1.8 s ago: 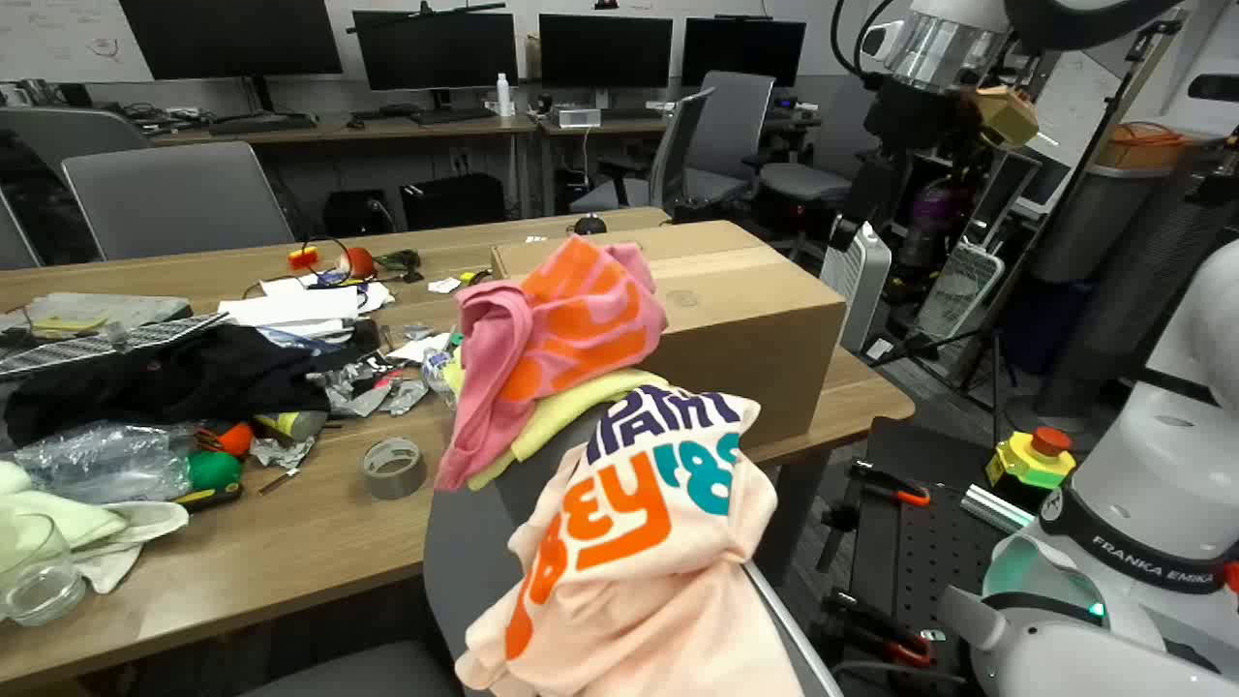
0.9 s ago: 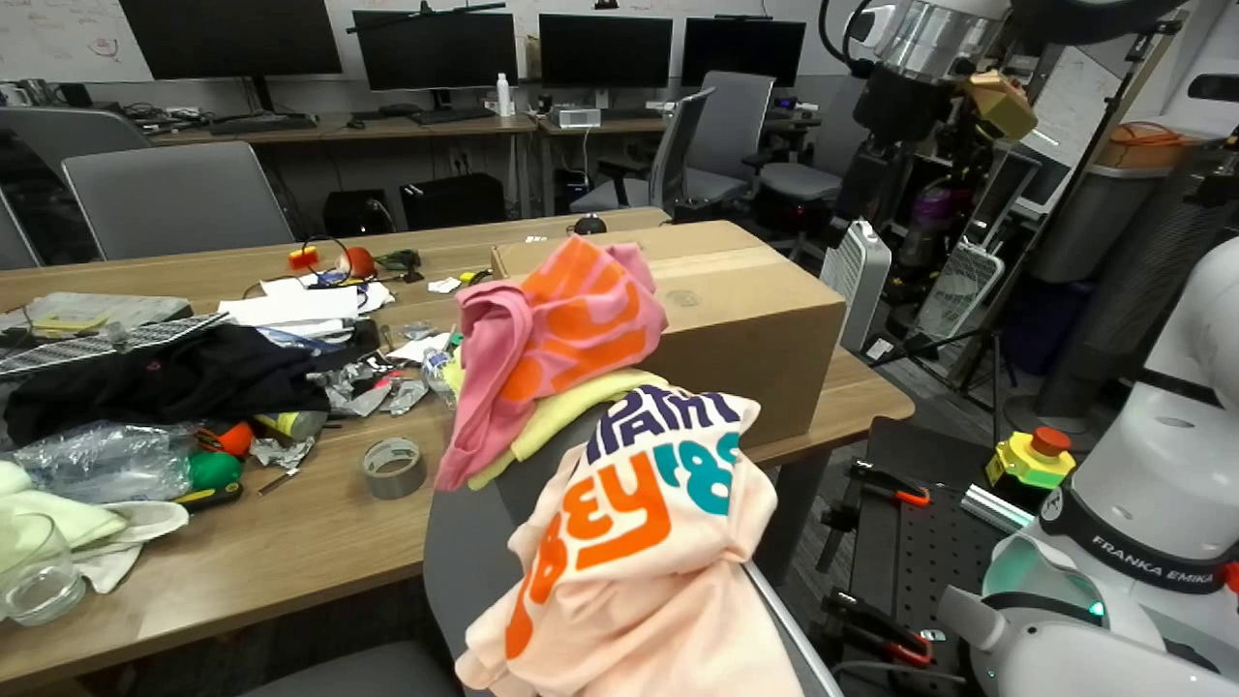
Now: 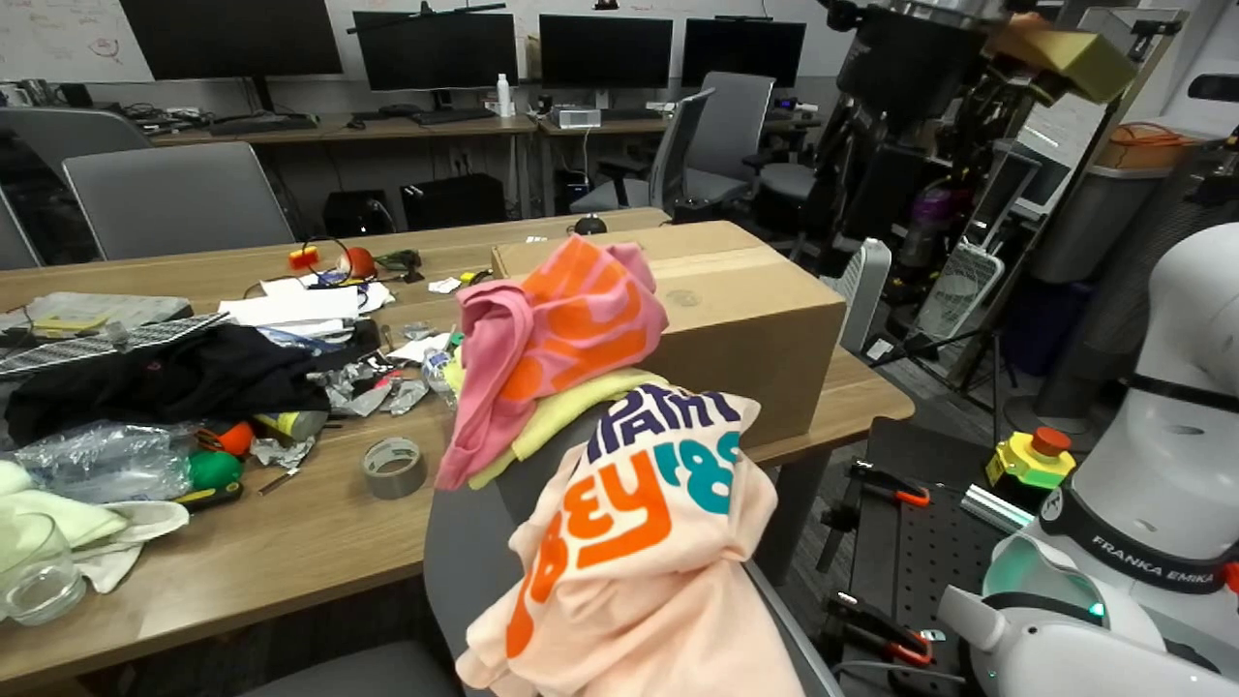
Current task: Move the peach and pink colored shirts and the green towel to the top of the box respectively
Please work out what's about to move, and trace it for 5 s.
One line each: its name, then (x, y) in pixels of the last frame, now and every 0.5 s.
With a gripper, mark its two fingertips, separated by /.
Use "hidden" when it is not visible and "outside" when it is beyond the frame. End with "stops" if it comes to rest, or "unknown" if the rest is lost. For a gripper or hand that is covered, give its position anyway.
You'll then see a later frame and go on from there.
peach printed shirt: (635, 558) (635, 558) (635, 558) (635, 558) (635, 558) (635, 558) (635, 564) (635, 571) (636, 574) (633, 551) (664, 442)
gripper: (808, 222)/(823, 270) (808, 253)/(842, 317) (790, 307)/(826, 392) (772, 371)/(812, 478) (748, 434)/(794, 566) (714, 471)/(756, 614) (693, 461)/(726, 599) (685, 479)/(707, 572) (688, 505)/(691, 521) (686, 459)/(689, 472) (718, 318)/(721, 332)

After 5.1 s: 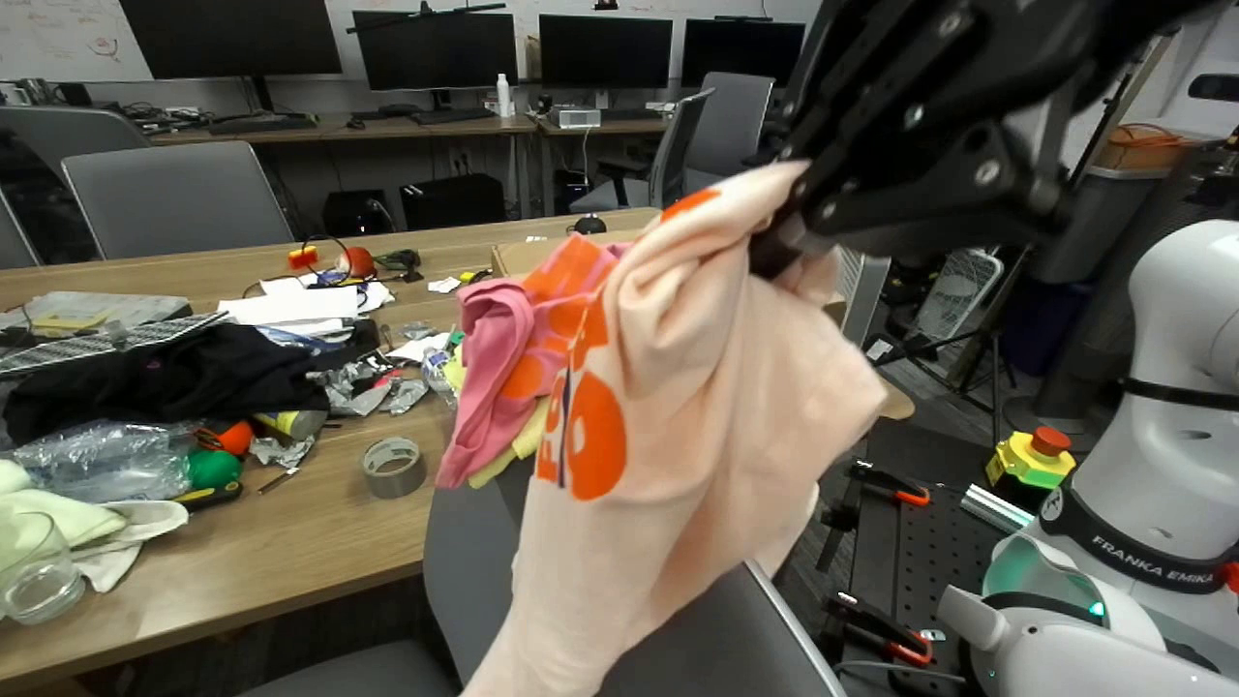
peach printed shirt: (678, 403) (732, 216) (741, 154) (747, 101) (748, 60) (735, 53) (732, 44) (724, 84) (713, 200) (710, 256) (710, 256)
gripper: (739, 248)/(742, 262) outside outside outside outside outside outside outside outside outside outside

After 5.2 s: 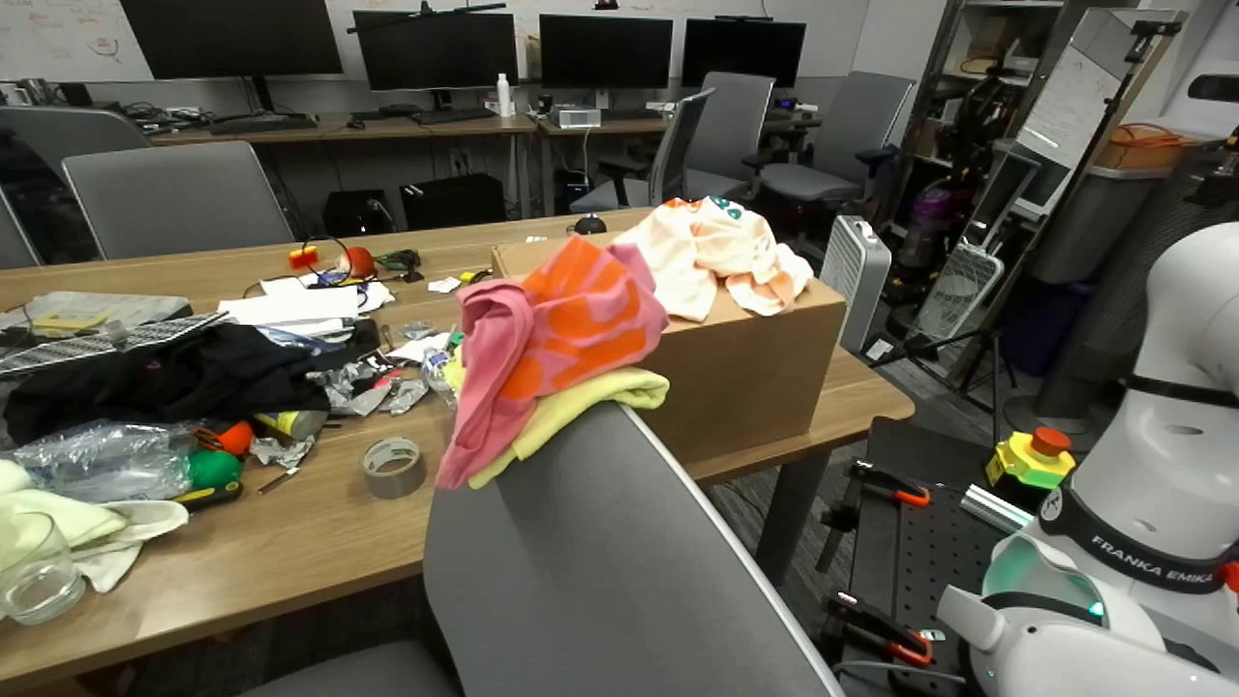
pink shirt with orange print: (548, 339) (548, 339) (548, 339) (548, 339) (548, 339) (548, 341) (547, 343) (541, 319) (529, 269) (518, 219) (538, 169)
gripper: outside (650, 38)/(672, 103) (588, 109)/(593, 184) (580, 177)/(575, 252) (582, 225)/(572, 299) (587, 245)/(577, 317) (590, 259)/(583, 319) (586, 284)/(584, 302) (570, 258)/(569, 266) (558, 175)/(555, 183) (556, 24)/(552, 30)

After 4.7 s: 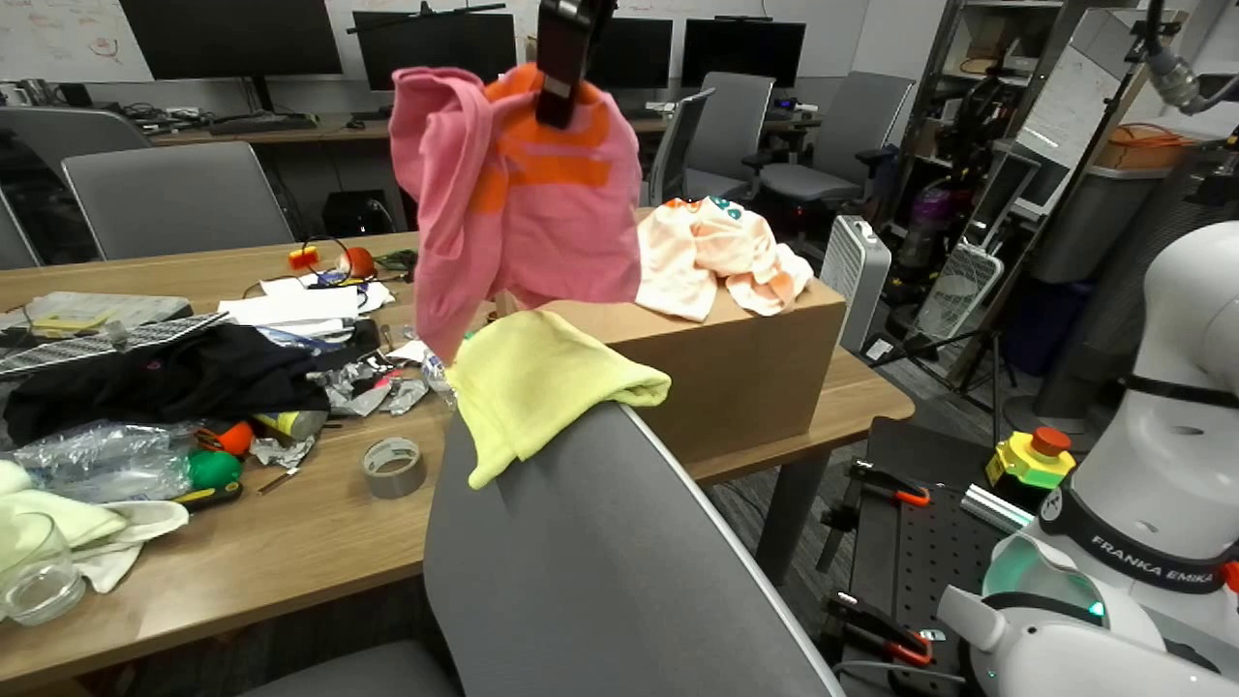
pink shirt with orange print: (513, 196) (560, 146) (607, 96) (650, 49) (647, 26) (648, 206) (648, 256) stops
gripper: (553, 106)/(550, 113) outside outside outside outside outside outside outside/(639, 11) (665, 84)/(663, 139) (624, 180)/(635, 249) (587, 236)/(595, 307)

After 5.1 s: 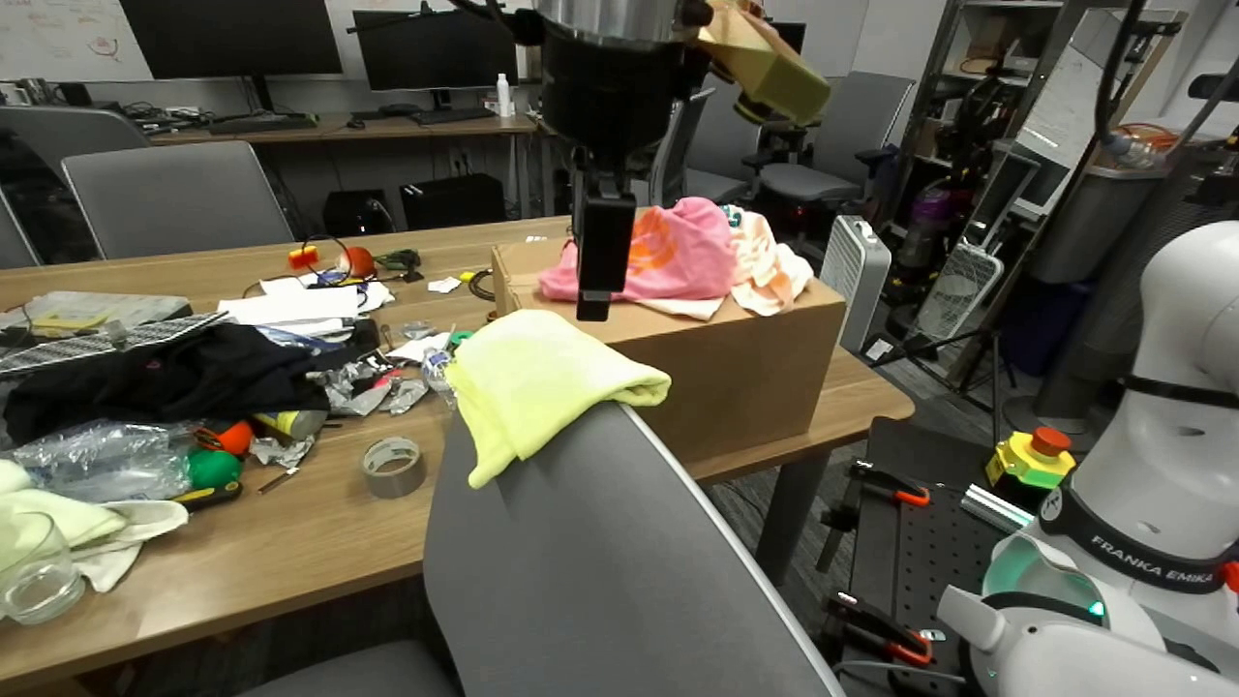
yellow-green towel: (544, 385) (544, 385) (544, 385) (544, 385) (544, 385) (543, 378) (537, 355) (512, 263) (509, 172) (582, 111) (615, 151)
gripper: (585, 243)/(591, 314) (575, 295)/(575, 370) (578, 340)/(574, 419) (584, 356)/(578, 433) (584, 359)/(578, 430) (574, 371)/(572, 400) (567, 359)/(566, 368) (528, 227)/(527, 237) (529, 140)/(527, 148) (600, 81)/(596, 85) (664, 51)/(659, 54)

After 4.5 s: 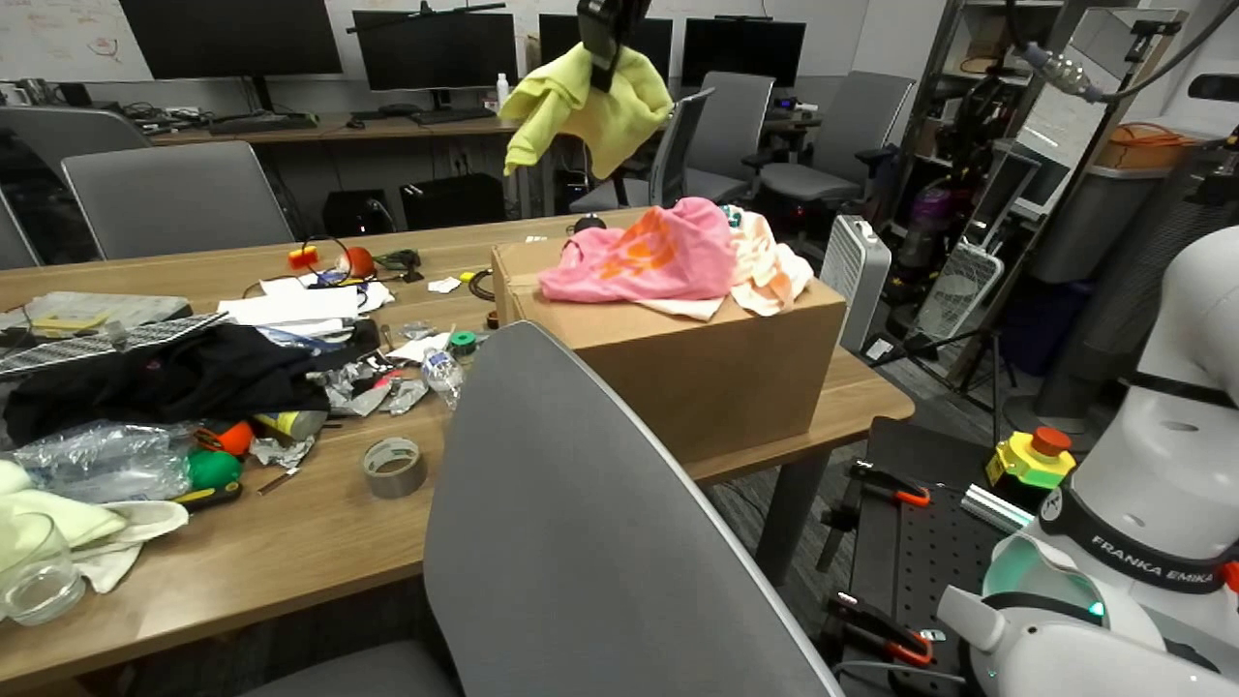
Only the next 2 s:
yellow-green towel: (587, 107) (617, 155) (648, 203) (645, 261) (645, 265)
gripper: (606, 77)/(602, 82) (666, 50)/(661, 53) (689, 45)/(665, 51) (706, 58)/(656, 79) (728, 132)/(701, 163)

